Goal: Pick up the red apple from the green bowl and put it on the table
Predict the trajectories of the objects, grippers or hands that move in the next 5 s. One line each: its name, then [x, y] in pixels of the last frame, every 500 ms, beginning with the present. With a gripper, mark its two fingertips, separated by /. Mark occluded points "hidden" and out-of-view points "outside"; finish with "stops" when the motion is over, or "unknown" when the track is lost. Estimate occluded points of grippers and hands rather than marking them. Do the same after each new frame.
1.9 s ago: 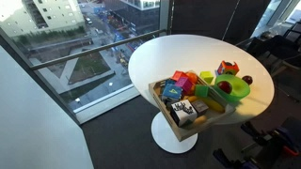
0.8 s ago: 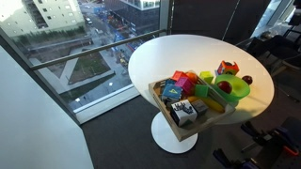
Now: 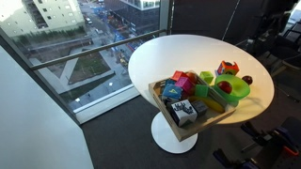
gripper: [268, 47]/[251, 51] [252, 61]/[236, 66] [246, 71]/[230, 77] [246, 78]/[230, 83] [247, 80]/[230, 85] [246, 80]/[229, 85] [240, 80]/[224, 85] [237, 81]/[222, 86] [233, 82]/[218, 87] [232, 85]/[218, 90] [231, 84]/[218, 89]

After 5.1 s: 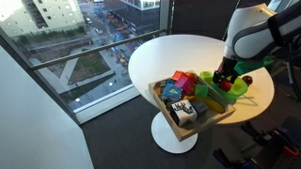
red apple: [225, 86] [227, 82] [232, 74] [227, 69] [223, 63] [219, 60] [217, 62] [215, 65] [214, 68] [215, 70] [215, 70]
gripper: [231, 83]/[218, 88] [234, 79]/[221, 84] [241, 72]/[226, 76] [244, 60]/[229, 63] [237, 57]/[222, 58] [227, 59]/[213, 60] [221, 63]/[207, 65] [220, 63]/[206, 65] [221, 66]/[208, 68] stops

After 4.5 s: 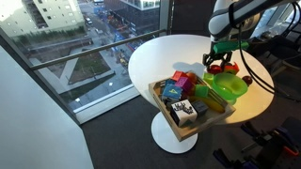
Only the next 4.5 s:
gripper: [222, 68]/[209, 70] [223, 67]/[208, 69] [224, 64]/[208, 66] [226, 61]/[210, 64] [232, 61]/[215, 65] [249, 58]/[233, 65] [267, 55]/[252, 64] [286, 52]/[269, 63] [292, 46]/[274, 56] [293, 43]/[275, 53]

